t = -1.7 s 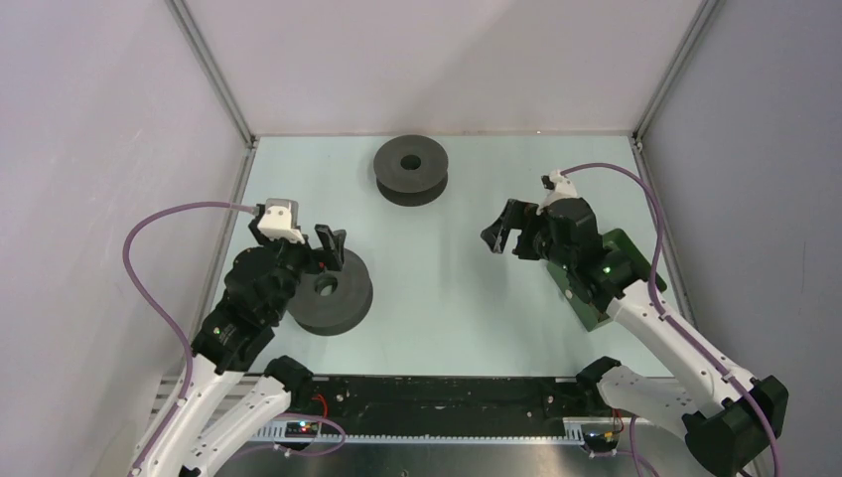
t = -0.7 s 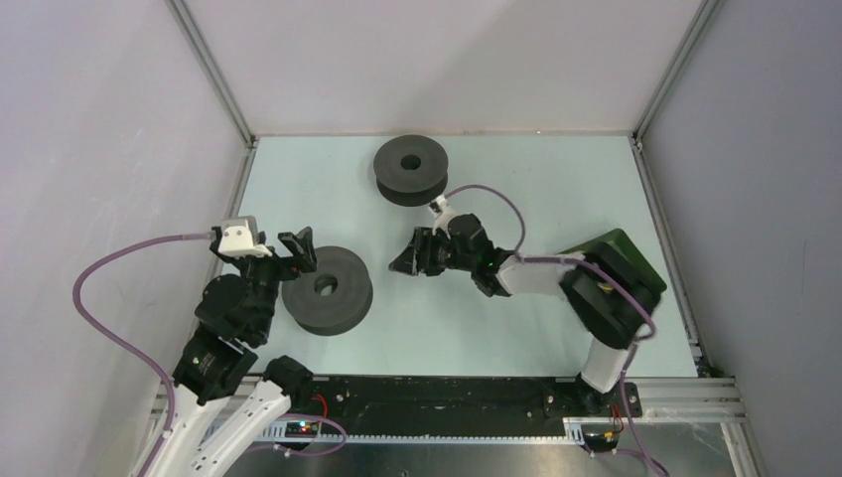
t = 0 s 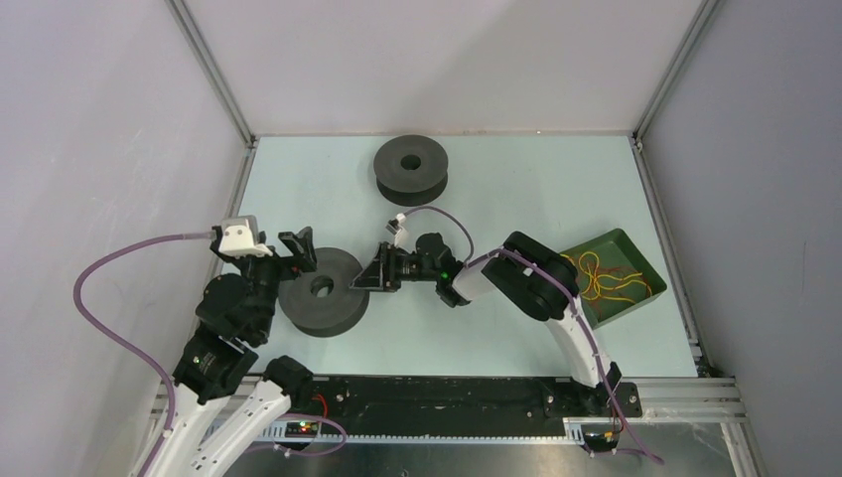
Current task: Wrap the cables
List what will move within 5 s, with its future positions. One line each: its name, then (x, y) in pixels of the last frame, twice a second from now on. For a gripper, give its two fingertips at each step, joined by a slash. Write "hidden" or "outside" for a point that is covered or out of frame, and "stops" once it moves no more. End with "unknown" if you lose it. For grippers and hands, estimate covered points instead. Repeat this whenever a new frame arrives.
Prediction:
dark grey spool: (324, 291) (344, 279) (380, 257) (425, 234) (435, 236) (435, 236) (437, 233) (436, 230) (434, 226) (438, 225) (426, 244)
robot's left gripper: (267, 231)/(309, 226) (268, 231)/(310, 226) (279, 231)/(321, 230) (282, 230)/(324, 230) (296, 232)/(334, 231) (359, 236)/(392, 237) (410, 225)/(434, 228) (415, 226)/(415, 226) (401, 233)/(414, 239) (417, 217)/(428, 220) (406, 233)/(406, 233)
robot's right gripper: (350, 284)/(357, 286) (356, 282)/(356, 282) (405, 247)/(405, 247) (430, 244)/(430, 244) (423, 245)/(432, 243) (448, 242)/(462, 239) (510, 251)/(525, 249) (516, 250)/(531, 250) (559, 241)/(573, 245) (549, 251)/(562, 255) (564, 252)/(577, 258)

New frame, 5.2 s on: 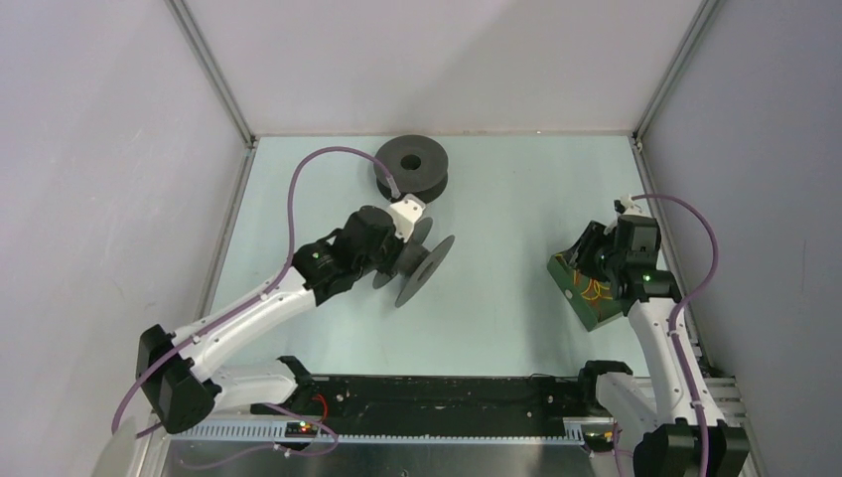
dark grey spool: (413, 262) (408, 266) (407, 266) (407, 264) (408, 260) (409, 255) (410, 249) (412, 241) (413, 232) (414, 224) (414, 216)
thin red cable: (609, 277) (609, 277) (609, 277) (613, 250) (646, 198) (664, 159) (604, 137) (509, 187) (480, 226) (466, 246) (446, 240)
robot's left gripper: (398, 248)/(398, 248) (390, 249)/(399, 255) (383, 248)/(397, 258) (380, 245)/(398, 257) (380, 245)/(397, 257) (379, 244)/(397, 255) (376, 242)/(394, 252) (359, 225)/(380, 235) (374, 208)/(397, 231) (411, 229)/(413, 232) (382, 199)/(382, 199)
robot's right gripper: (565, 255)/(577, 261) (572, 265)/(584, 271) (584, 267)/(584, 267) (622, 239)/(622, 239) (682, 160)/(682, 160) outside outside (495, 115)/(495, 115) (457, 191)/(457, 191) (444, 219)/(444, 219) (456, 230)/(473, 218)

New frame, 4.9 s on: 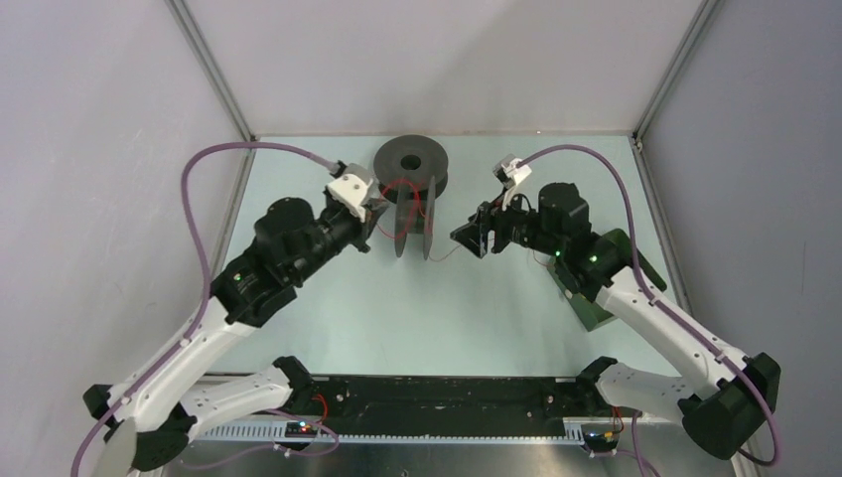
thin red cable: (447, 241) (433, 232) (433, 232) (433, 232) (438, 224) (447, 224) (452, 243) (462, 244) (476, 239) (476, 234) (476, 228)
robot's left gripper: (387, 202)/(387, 202) (349, 185)/(349, 185) (345, 184)/(345, 184) (345, 184)/(345, 184) (349, 210)/(349, 210) (359, 217)/(359, 217) (385, 238)/(385, 238) (397, 250)/(397, 250) (403, 256)/(403, 256) (400, 251)/(402, 254) (392, 220)/(412, 235)
robot's right gripper: (452, 232)/(469, 218) (506, 230)/(529, 228) (514, 257)/(537, 255) (533, 264)/(537, 263) (562, 199)/(562, 199) (556, 141)/(561, 140) (478, 207)/(494, 194) (425, 244)/(432, 219) (415, 232)/(415, 232) (445, 202)/(445, 202) (457, 194)/(457, 194)

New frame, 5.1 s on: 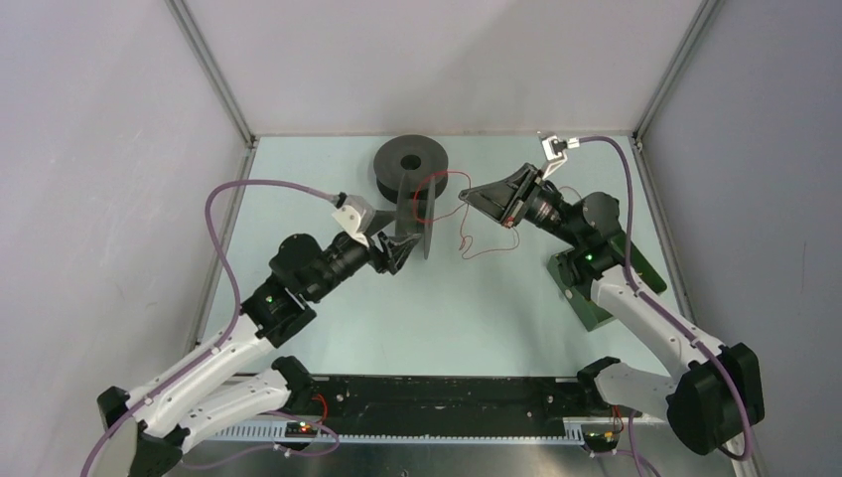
dark grey spool: (414, 216) (414, 216) (414, 216) (414, 216) (414, 216) (414, 216) (414, 216) (414, 216) (414, 216) (414, 220) (411, 268)
thin red cable: (476, 225) (476, 225) (480, 229) (479, 239) (476, 249) (479, 252) (481, 253) (486, 247) (492, 244) (496, 242) (501, 236)
robot's left gripper: (399, 213)/(421, 232) (419, 202)/(439, 223) (418, 212)/(418, 212) (406, 253)/(406, 253) (402, 275)/(402, 275) (404, 280)/(404, 280) (401, 278)/(401, 278) (380, 250)/(395, 263) (384, 211)/(403, 217) (395, 214)/(395, 214) (392, 249)/(392, 249)
robot's right gripper: (461, 192)/(461, 192) (460, 192)/(460, 192) (469, 193)/(469, 193) (469, 237)/(470, 236) (438, 269)/(441, 248) (403, 277)/(402, 264) (401, 267)/(401, 267) (441, 227)/(441, 227) (484, 209)/(484, 209) (496, 208)/(496, 208) (515, 176)/(515, 176)

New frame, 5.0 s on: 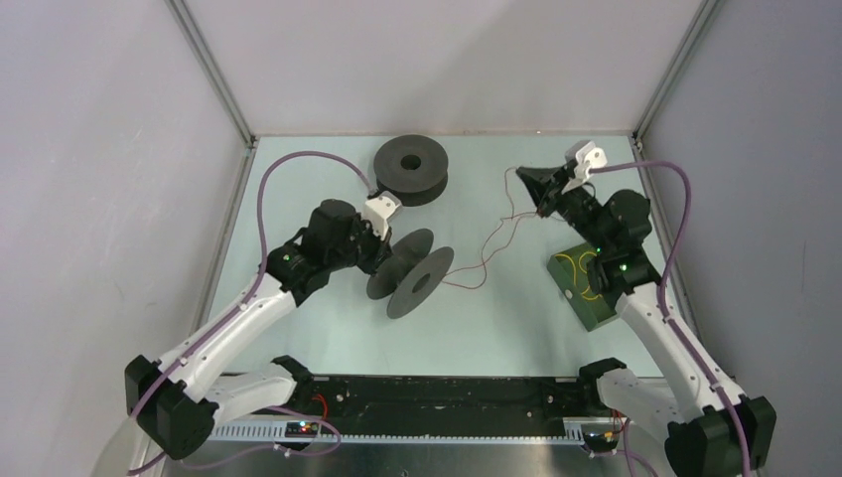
thin red cable: (501, 236) (498, 235) (489, 239) (490, 244) (491, 243) (491, 241) (491, 241) (491, 241) stops
robot's left gripper: (393, 251)/(393, 251) (397, 257)/(397, 257) (393, 249)/(400, 256) (387, 229)/(407, 244) (398, 225)/(419, 237) (401, 231)/(420, 241) (407, 229)/(427, 241) (408, 229)/(428, 241) (404, 235)/(419, 242) (404, 239)/(413, 244) (406, 248)/(411, 251)
robot's right gripper: (518, 168)/(518, 168) (486, 153)/(486, 153) (433, 194)/(433, 194) (425, 214)/(425, 214) (426, 225)/(426, 225) (429, 229)/(429, 229) (430, 229)/(430, 229) (429, 228)/(429, 228) (431, 228)/(431, 228) (440, 229)/(440, 229) (445, 232)/(445, 232)

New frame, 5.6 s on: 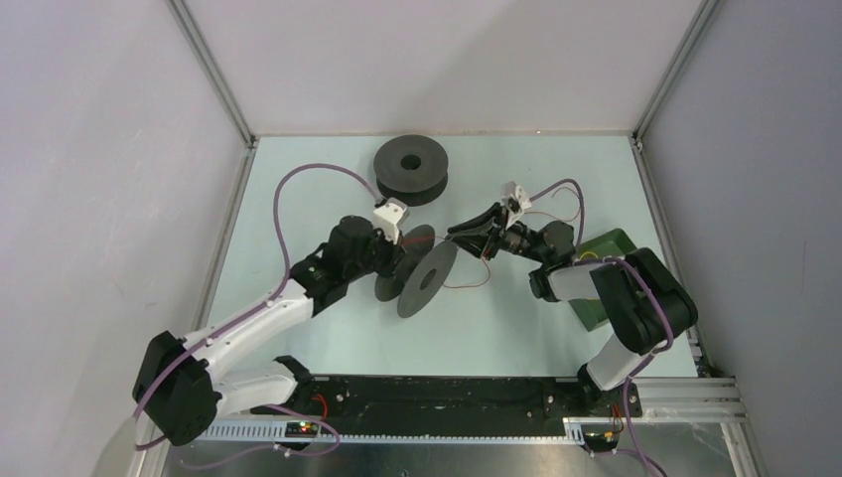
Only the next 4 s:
dark grey spool: (416, 270) (384, 264) (362, 257) (357, 256) (355, 255) (343, 248) (334, 238) (325, 228) (326, 231)
thin red cable: (483, 248) (474, 252) (473, 253) (471, 252) (470, 251) (465, 249) (453, 267) (440, 285) (435, 284)
robot's left gripper: (405, 252)/(405, 252) (369, 246)/(369, 246) (346, 242)/(346, 242) (340, 241)/(340, 241) (340, 241)/(340, 241) (322, 235)/(322, 235) (311, 220)/(311, 220) (304, 221)/(304, 221) (302, 222)/(302, 222)
robot's right gripper: (446, 234)/(448, 228) (451, 224)/(455, 215) (436, 253)/(445, 248) (419, 277)/(428, 272) (422, 286)/(423, 286) (439, 278)/(439, 278) (405, 311)/(405, 311) (389, 330)/(389, 330) (386, 342)/(386, 342)

